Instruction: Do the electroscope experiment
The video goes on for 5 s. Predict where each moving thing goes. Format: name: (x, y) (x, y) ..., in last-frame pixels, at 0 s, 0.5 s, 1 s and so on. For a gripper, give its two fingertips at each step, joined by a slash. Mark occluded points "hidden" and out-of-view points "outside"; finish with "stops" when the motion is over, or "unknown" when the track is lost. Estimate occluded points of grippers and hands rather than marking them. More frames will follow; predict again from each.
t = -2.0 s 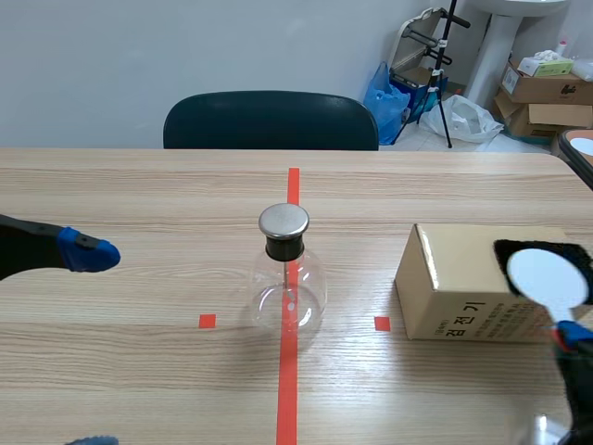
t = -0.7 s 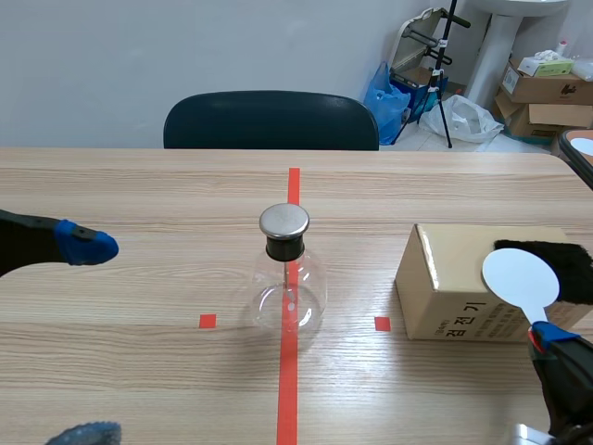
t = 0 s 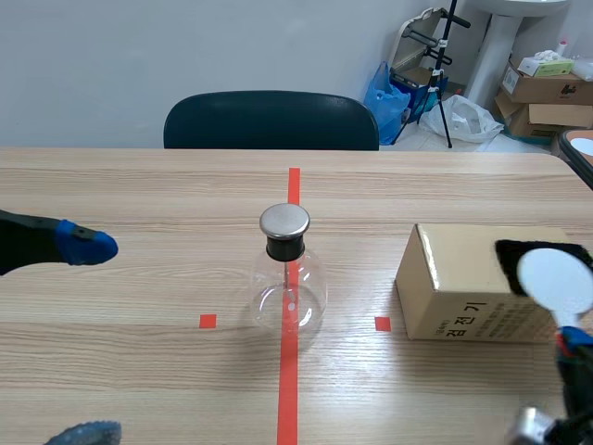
white round plastic paddle: (558, 285) (526, 291) (591, 289) (573, 287) (572, 288) (571, 288) (571, 288) (575, 266) (559, 235) (513, 193) (465, 162)
robot's left gripper: (114, 255)/(113, 410) (114, 255)/(113, 410) (114, 255)/(113, 410) (114, 255)/(113, 410) (110, 245)/(118, 392) (110, 245)/(118, 392) (110, 245)/(118, 392) (110, 245)/(118, 392) (111, 245)/(118, 392) (116, 253)/(127, 393) (170, 322)/(170, 322)
robot's right gripper: (574, 345)/(575, 344) (554, 348)/(555, 347) outside (590, 350)/(591, 349) (560, 351)/(561, 349) outside (582, 349)/(584, 347) (589, 349)/(590, 348) outside (528, 232)/(529, 230) (460, 209)/(461, 207)

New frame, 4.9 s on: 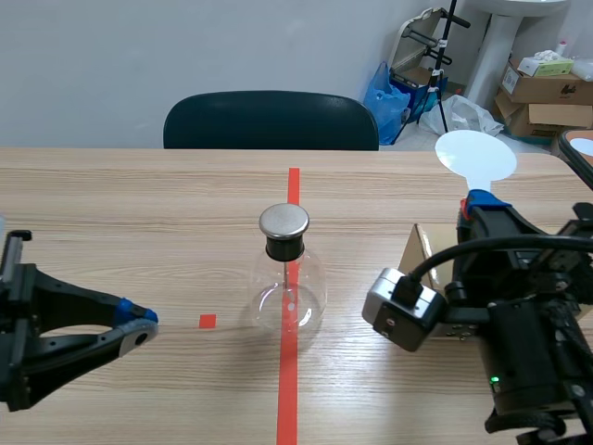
white round plastic paddle: (476, 159) (418, 172) (399, 187) (392, 194) stops
robot's left gripper: (156, 320)/(156, 320) (212, 292)/(212, 292) (232, 292)/(232, 292) stops
robot's right gripper: (475, 209)/(476, 208) (411, 211)/(412, 210) (395, 236)/(395, 235) stops

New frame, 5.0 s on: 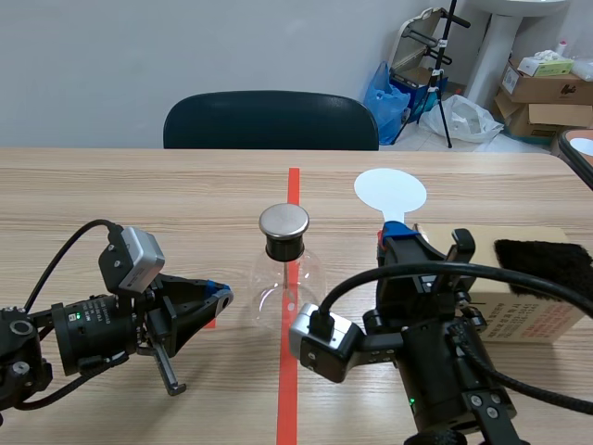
white round plastic paddle: (390, 194) (391, 194) (321, 208) (279, 217) (280, 216) (298, 210) (363, 199) (430, 195) (443, 196) (390, 202) (318, 213)
robot's right gripper: (391, 238)/(391, 237) (391, 238)/(391, 237) (322, 252)/(323, 250) (298, 262)/(299, 261) (299, 262)/(299, 260) (302, 260)/(302, 259) (360, 242)/(361, 240) (431, 238)/(432, 237) (441, 239)/(442, 238) (389, 243)/(390, 242) (330, 254)/(330, 252)

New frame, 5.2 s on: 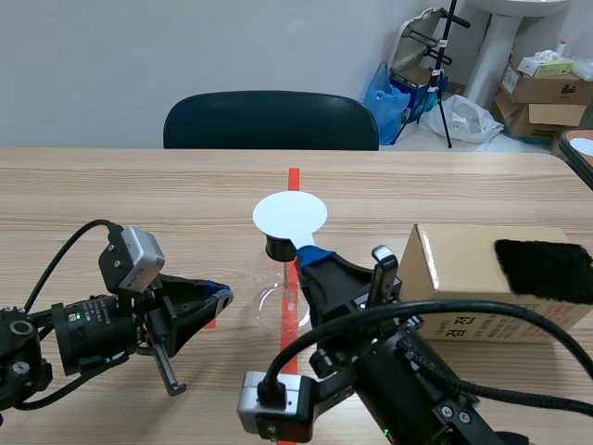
white round plastic paddle: (291, 218) (288, 219) (286, 220) (320, 212) (383, 200) (415, 200) (434, 199) stops
robot's right gripper: (308, 261)/(308, 260) (303, 263)/(303, 262) (303, 263)/(303, 262) (317, 257)/(317, 256) (404, 241)/(405, 239) (427, 241)/(427, 240) stops

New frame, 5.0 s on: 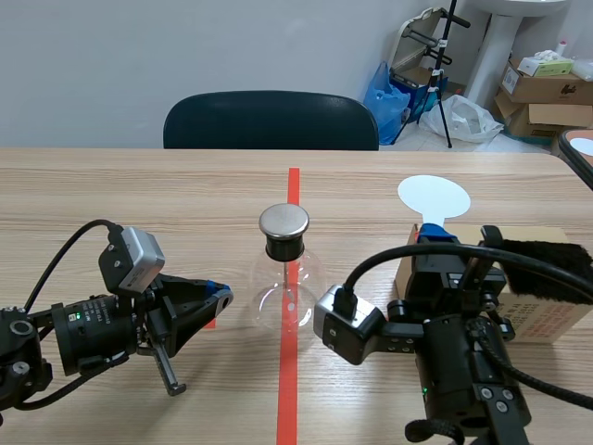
white round plastic paddle: (434, 199) (434, 199) (434, 199) (434, 199) (374, 207) (315, 215) (289, 219) stops
robot's right gripper: (427, 241)/(427, 240) (427, 241)/(427, 240) (427, 241)/(427, 240) (427, 241)/(427, 240) (399, 241)/(400, 240) (326, 254)/(326, 253) (303, 263)/(303, 262) stops

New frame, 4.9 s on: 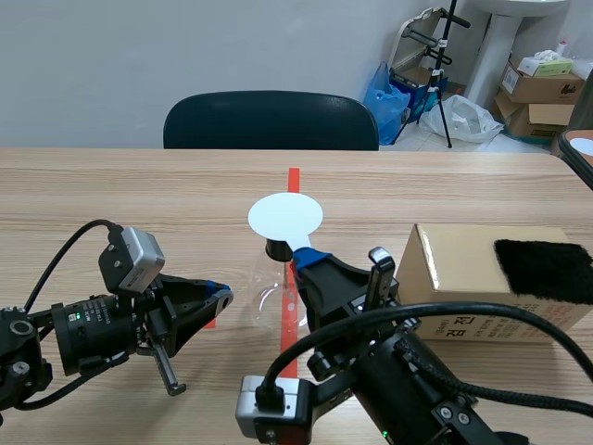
white round plastic paddle: (286, 220) (286, 220) (286, 220) (286, 220) (314, 213) (341, 207) (403, 203) (453, 202) (407, 200) (333, 209) (284, 220)
robot's right gripper: (303, 263)/(303, 262) (303, 263)/(303, 262) (303, 263)/(303, 262) (303, 263)/(303, 262) (303, 263)/(303, 262) (311, 260)/(311, 258) (413, 241)/(413, 239) (463, 245)/(464, 244) (422, 241)/(423, 240) (336, 251)/(336, 250) (298, 266)/(298, 264)

